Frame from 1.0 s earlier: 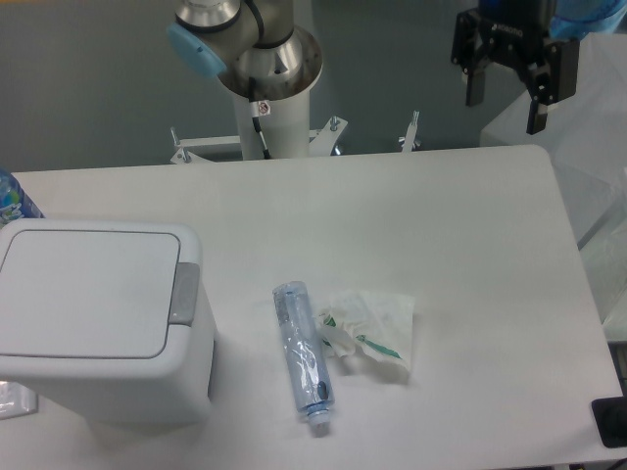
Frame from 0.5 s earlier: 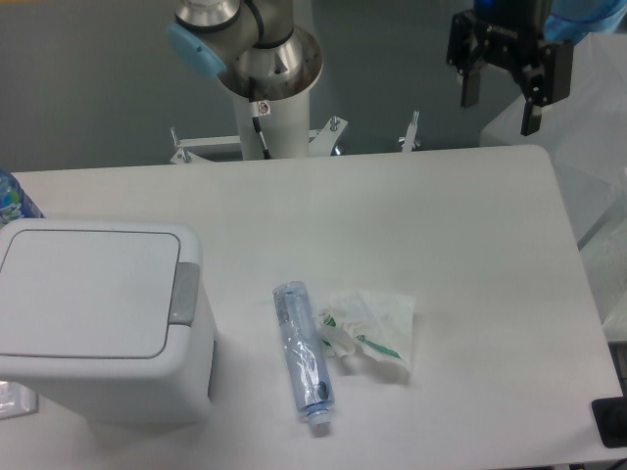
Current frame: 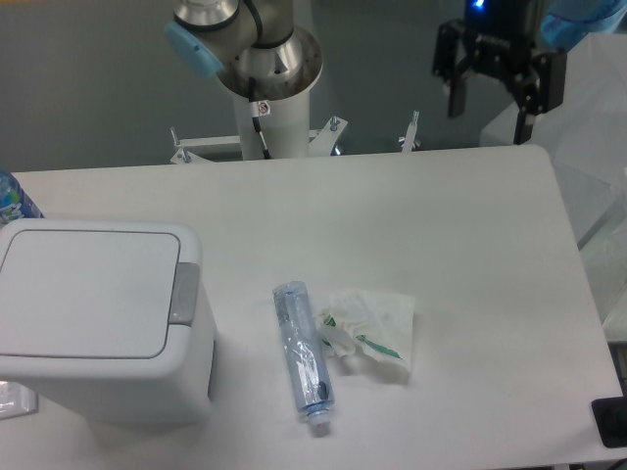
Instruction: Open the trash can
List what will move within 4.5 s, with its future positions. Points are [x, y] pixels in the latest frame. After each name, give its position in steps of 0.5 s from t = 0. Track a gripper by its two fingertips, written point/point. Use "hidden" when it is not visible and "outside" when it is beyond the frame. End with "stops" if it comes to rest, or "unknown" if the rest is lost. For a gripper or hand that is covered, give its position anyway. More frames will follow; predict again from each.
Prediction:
white trash can lid: [85, 293] [85, 293] [85, 293] [85, 293] [85, 293] [85, 293] [85, 293] [85, 293] [23, 272] [10, 255]
gripper: [531, 134]/[470, 109] [441, 208]/[370, 184] [395, 230]/[316, 211] [342, 265]/[264, 248] [330, 281]/[251, 266] [290, 293]/[213, 278] [274, 303]/[197, 287] [266, 314]/[190, 299] [268, 318]/[192, 303] [268, 319]/[191, 303]

